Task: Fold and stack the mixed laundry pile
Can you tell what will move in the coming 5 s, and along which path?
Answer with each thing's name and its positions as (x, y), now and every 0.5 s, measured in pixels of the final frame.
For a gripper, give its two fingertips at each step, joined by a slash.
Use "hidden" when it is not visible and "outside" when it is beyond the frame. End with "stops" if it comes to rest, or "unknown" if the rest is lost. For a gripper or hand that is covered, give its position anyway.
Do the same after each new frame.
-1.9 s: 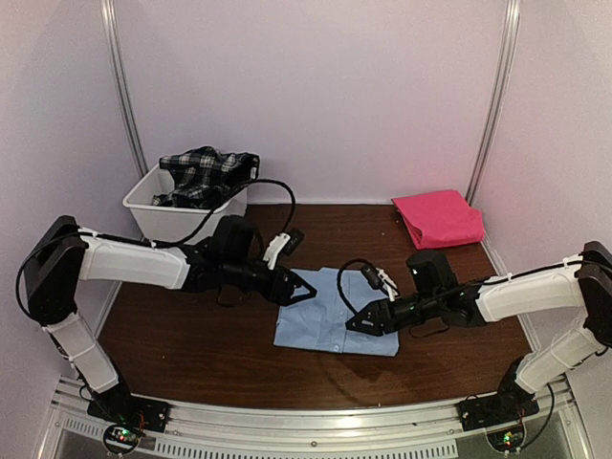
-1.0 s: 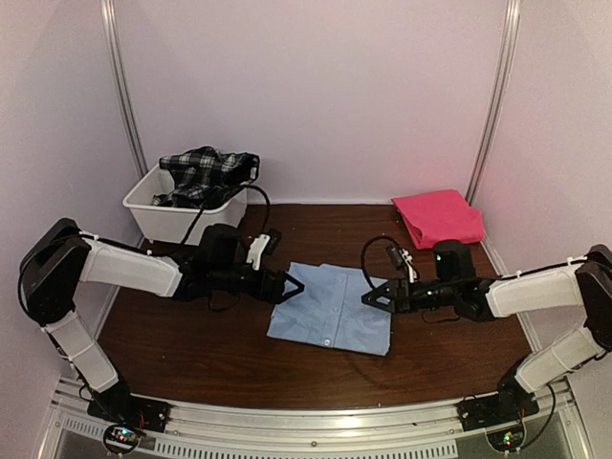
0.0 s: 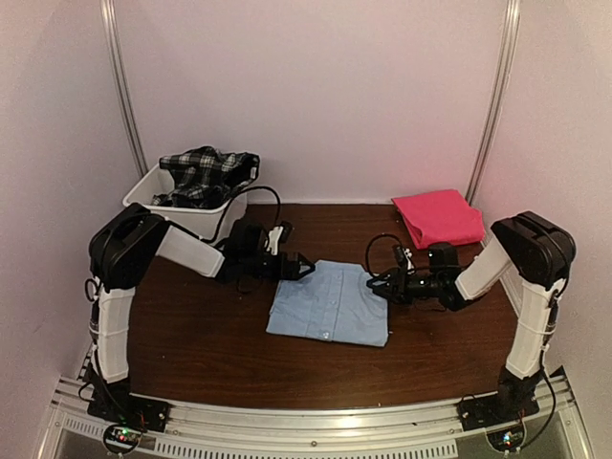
light blue button-up shirt: (330, 304) (330, 304) (330, 303) (329, 298) (330, 295) (332, 297) (332, 304) (340, 304) (387, 257) (378, 260) (341, 306)
robot's left gripper: (293, 267)/(314, 268) (324, 260)/(343, 293) (365, 328)/(365, 355) (375, 338)/(375, 339) (378, 323)/(378, 323) (378, 326)/(378, 326) (376, 338)/(377, 338) (357, 311)/(365, 347) (294, 263)/(318, 293) (241, 239)/(272, 257) (205, 247)/(238, 251)
robot's right gripper: (368, 283)/(374, 289) (389, 273)/(395, 279) (400, 307)/(407, 316) (399, 307)/(410, 324) (386, 296)/(394, 316) (373, 289)/(376, 306) (366, 281)/(368, 293) (371, 282)/(371, 283) (402, 224)/(402, 224) (353, 244)/(353, 244) (294, 308)/(300, 303)

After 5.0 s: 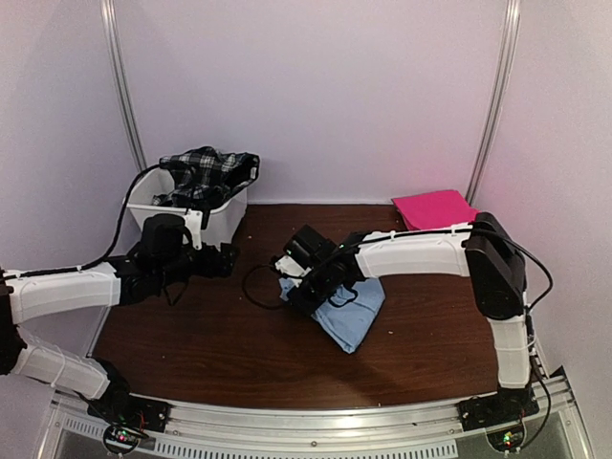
light blue button-up shirt: (341, 306) (327, 311) (318, 314) (314, 316) (315, 317) (317, 319) (318, 319) (318, 320) (312, 322) stops
robot's left gripper: (206, 246)/(238, 250) (238, 269)/(269, 277) (287, 300)/(309, 311) (260, 286)/(284, 294) (272, 282)/(294, 295) (276, 287)/(297, 298) (273, 287)/(295, 297) (250, 271)/(271, 275) (246, 288)/(261, 289) (257, 282)/(267, 283) (261, 284)/(270, 285)
robot's right gripper: (296, 306)/(300, 302) (316, 231)/(327, 229) (336, 295)/(345, 294) (356, 271)/(364, 274) (364, 289)/(377, 297) (364, 276)/(361, 289) (380, 253)/(391, 259) (375, 309)/(385, 312) (367, 348)/(375, 349) (370, 304)/(379, 307) (366, 298)/(372, 300)

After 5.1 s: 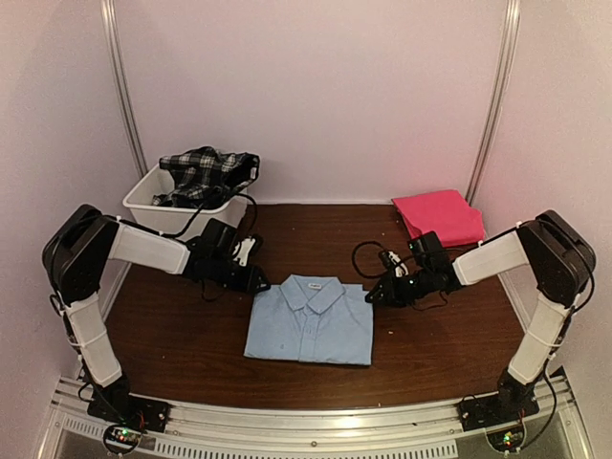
light blue button-up shirt: (311, 322) (311, 322) (311, 322) (311, 310) (305, 314) (306, 311) (298, 307) (293, 301) stops
robot's left gripper: (261, 285)/(270, 286) (259, 286)/(271, 288) (265, 285)/(265, 285) (254, 279)/(254, 280) (252, 289)/(252, 289) (251, 286)/(251, 286) (246, 284)/(246, 284) (241, 274)/(255, 275) (251, 265)/(267, 270) (256, 308)/(270, 311) (286, 286)/(300, 305)
robot's right gripper: (366, 299)/(372, 301) (367, 296)/(369, 297) (368, 295)/(368, 296) (365, 272)/(365, 272) (354, 285)/(354, 285) (355, 276)/(356, 276) (347, 279)/(348, 279) (351, 262)/(365, 264) (335, 263)/(347, 264) (323, 325)/(331, 329) (358, 284)/(365, 290)

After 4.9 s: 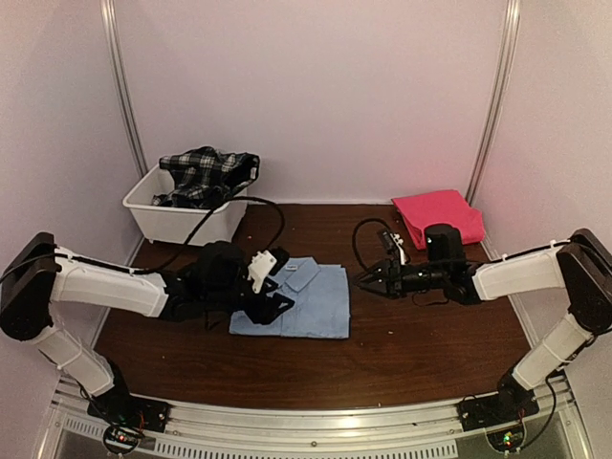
light blue button-up shirt: (291, 300) (291, 300) (291, 300) (294, 300) (301, 297) (322, 276) (342, 255) (367, 237) (394, 224) (411, 208) (424, 193)
robot's left gripper: (276, 286)/(292, 303) (327, 331)/(329, 349) (341, 332)/(341, 334) (349, 326)/(349, 326) (352, 322)/(352, 323) (348, 314)/(351, 327) (314, 277)/(335, 312) (306, 285)/(328, 318) (301, 288)/(323, 321) (300, 289)/(322, 322) (298, 291)/(319, 324)
robot's right gripper: (352, 282)/(359, 287) (367, 305)/(376, 312) (369, 310)/(379, 320) (355, 304)/(365, 319) (339, 295)/(345, 308) (334, 293)/(334, 294) (356, 251)/(357, 251) (391, 220)/(392, 219) (417, 198)/(418, 197) (428, 183)/(428, 182) (435, 162)/(436, 161)

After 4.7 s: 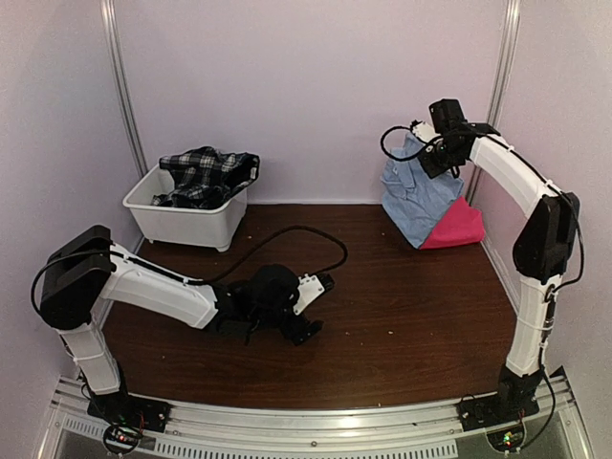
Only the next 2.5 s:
light blue button-up shirt: (420, 191) (428, 195) (436, 200) (438, 205) (441, 210) (444, 214)
robot's left gripper: (299, 290)/(321, 323) (297, 292)/(318, 326) (291, 283)/(314, 315) (285, 280)/(309, 310) (257, 254)/(288, 273) (221, 193)/(255, 200)
robot's right gripper: (432, 165)/(433, 165) (445, 162)/(445, 162) (458, 183)/(459, 183) (463, 200)/(476, 195) (461, 182)/(489, 177) (446, 164)/(473, 171)

